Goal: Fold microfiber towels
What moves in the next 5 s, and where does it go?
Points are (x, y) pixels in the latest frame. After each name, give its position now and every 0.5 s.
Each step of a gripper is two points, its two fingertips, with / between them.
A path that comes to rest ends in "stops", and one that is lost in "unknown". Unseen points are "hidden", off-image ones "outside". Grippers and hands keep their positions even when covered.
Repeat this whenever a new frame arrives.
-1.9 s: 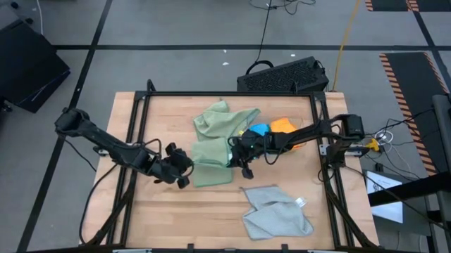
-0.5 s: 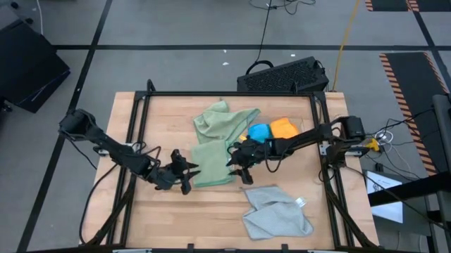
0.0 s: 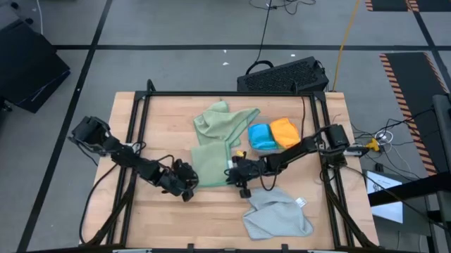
green microfiber towel: (211, 164) (208, 176) (208, 177) (207, 176) (207, 175) (206, 174) (205, 175) (205, 174) (204, 173) stops
robot's left gripper: (196, 179)/(197, 182) (196, 193)/(197, 197) (200, 193)/(200, 203) (193, 195)/(192, 205) (192, 194)/(192, 195) (197, 191)/(198, 192) (198, 192)/(199, 193) (200, 191)/(200, 192) (195, 180)/(198, 195) (199, 179)/(200, 184) (193, 180)/(193, 180)
robot's right gripper: (227, 183)/(227, 181) (229, 196)/(227, 191) (229, 192)/(228, 185) (227, 189)/(225, 182) (225, 187)/(224, 180) (212, 194)/(211, 182) (207, 194)/(206, 185) (205, 186)/(205, 186) (204, 184)/(204, 184) (205, 183)/(205, 182) (220, 189)/(218, 179)

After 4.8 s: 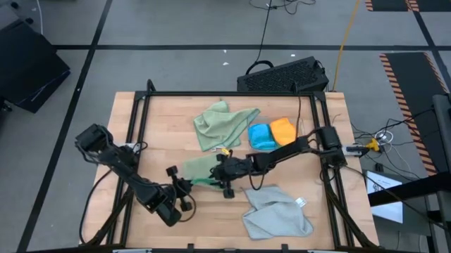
green microfiber towel: (202, 171) (202, 173) (202, 174) (202, 174) (207, 188) stops
robot's left gripper: (196, 180)/(196, 181) (192, 181)/(193, 182) (193, 181)/(193, 182) (193, 181)/(193, 182) (192, 196)/(192, 197) (191, 187)/(191, 187) (193, 179)/(194, 182) (193, 170)/(196, 177) (193, 177)/(195, 181) (196, 180)/(197, 183) (206, 190)/(207, 202)
robot's right gripper: (210, 185)/(209, 179) (228, 200)/(225, 186) (222, 199)/(220, 186) (220, 190)/(219, 185) (223, 201)/(223, 201) (221, 187)/(221, 186) (220, 180)/(220, 176) (217, 187)/(216, 180) (214, 188)/(214, 188) (212, 187)/(212, 187) (225, 184)/(225, 182)

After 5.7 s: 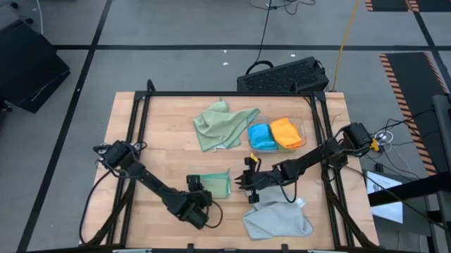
green microfiber towel: (211, 186) (218, 182) (224, 179) (224, 179) (228, 175) (263, 135) (277, 117) (271, 119) (263, 122) (261, 124) (261, 127)
robot's left gripper: (202, 184)/(203, 193) (205, 181)/(205, 183) (212, 180)/(212, 181) (215, 180)/(215, 181) (213, 173)/(215, 180) (204, 146)/(208, 157) (224, 131)/(227, 140) (245, 120)/(248, 134) (231, 119)/(235, 129) (233, 122)/(237, 130) (234, 122)/(238, 131)
robot's right gripper: (235, 182)/(235, 180) (231, 192)/(230, 187) (217, 187)/(218, 174) (218, 182)/(218, 176) (232, 174)/(232, 173) (265, 135)/(265, 134) (279, 118)/(280, 118) (270, 122)/(271, 121) (270, 119)/(270, 118) (265, 124)/(266, 123) (260, 129)/(265, 124)

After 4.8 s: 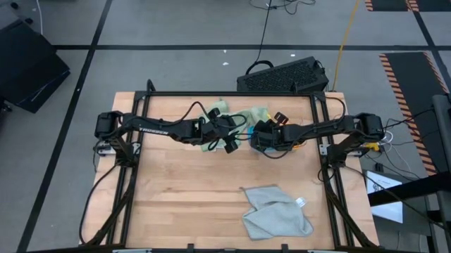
green microfiber towel: (261, 125) (262, 129) (263, 130) (262, 132) (261, 133) stops
robot's left gripper: (234, 122)/(238, 131) (234, 123)/(238, 131) (235, 125)/(239, 134) (235, 130)/(239, 139) (235, 130)/(239, 139) (235, 130)/(239, 139) (230, 135)/(234, 144) (223, 134)/(228, 143) (222, 140)/(227, 149) (221, 144)/(226, 152) (216, 137)/(220, 146)
robot's right gripper: (264, 126)/(266, 124) (257, 132)/(263, 124) (254, 139)/(257, 133) (262, 134)/(262, 134) (255, 142)/(255, 142) (257, 132)/(257, 132) (253, 129)/(253, 129) (253, 129)/(253, 129) (267, 142)/(267, 142) (261, 149)/(261, 149) (268, 142)/(268, 142)

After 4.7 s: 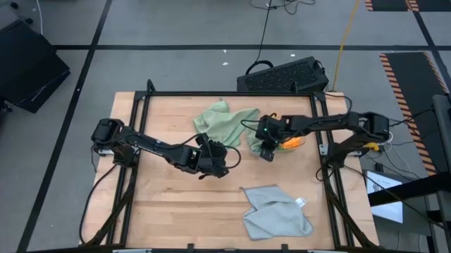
green microfiber towel: (223, 126) (223, 126) (223, 126) (221, 129) (219, 133) (208, 152) (202, 163) (198, 170) (198, 170) (198, 170) (206, 157)
robot's left gripper: (221, 144)/(226, 153) (213, 135)/(217, 144) (206, 142)/(208, 150) (204, 147)/(204, 147) (196, 150)/(196, 150) (180, 167)/(180, 168) (172, 178)/(172, 178) (165, 177)/(165, 177) (165, 176)/(165, 177) (165, 176)/(165, 177) (174, 162)/(174, 162)
robot's right gripper: (261, 148)/(261, 148) (268, 144)/(268, 144) (262, 151)/(262, 151) (260, 150)/(260, 150) (250, 152)/(250, 151) (238, 153)/(240, 144) (237, 162)/(236, 153) (235, 159)/(233, 151) (232, 161)/(229, 155) (229, 156)/(229, 156) (231, 141)/(231, 141)

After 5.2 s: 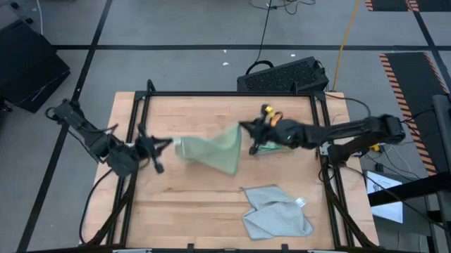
green microfiber towel: (211, 149) (210, 147) (213, 178) (211, 180) (201, 154) (205, 166) (209, 185) (210, 181) stops
robot's left gripper: (176, 140)/(176, 141) (173, 144)/(173, 144) (178, 201)/(178, 201) (181, 180)/(181, 180) (166, 126)/(166, 126) (175, 195)/(175, 195) (182, 206)/(182, 206) (175, 187)/(176, 188) (172, 182)/(173, 183) (169, 174)/(171, 179) (179, 183)/(182, 190)
robot's right gripper: (238, 122)/(238, 122) (246, 126)/(246, 126) (254, 179)/(254, 179) (245, 165)/(245, 165) (237, 127)/(237, 127) (248, 173)/(248, 173) (248, 174)/(248, 174) (242, 154)/(242, 154) (240, 151)/(240, 150) (237, 151)/(237, 145) (238, 171)/(237, 165)

